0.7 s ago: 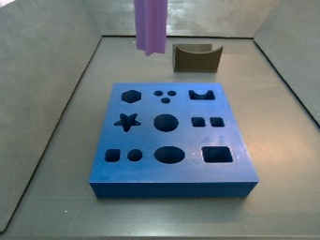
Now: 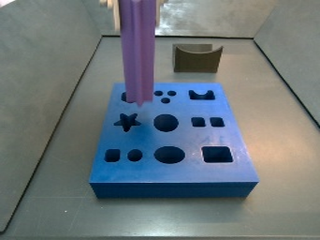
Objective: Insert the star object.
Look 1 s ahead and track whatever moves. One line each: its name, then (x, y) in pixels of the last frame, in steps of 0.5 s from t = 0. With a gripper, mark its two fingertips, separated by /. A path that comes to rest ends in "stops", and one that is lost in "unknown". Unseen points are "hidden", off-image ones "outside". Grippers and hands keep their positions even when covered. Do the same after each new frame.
purple star peg: (138, 49) (131, 77) (122, 79)
robot gripper: (118, 31)/(157, 27) (111, 65)/(149, 60) (103, 67)/(140, 62)

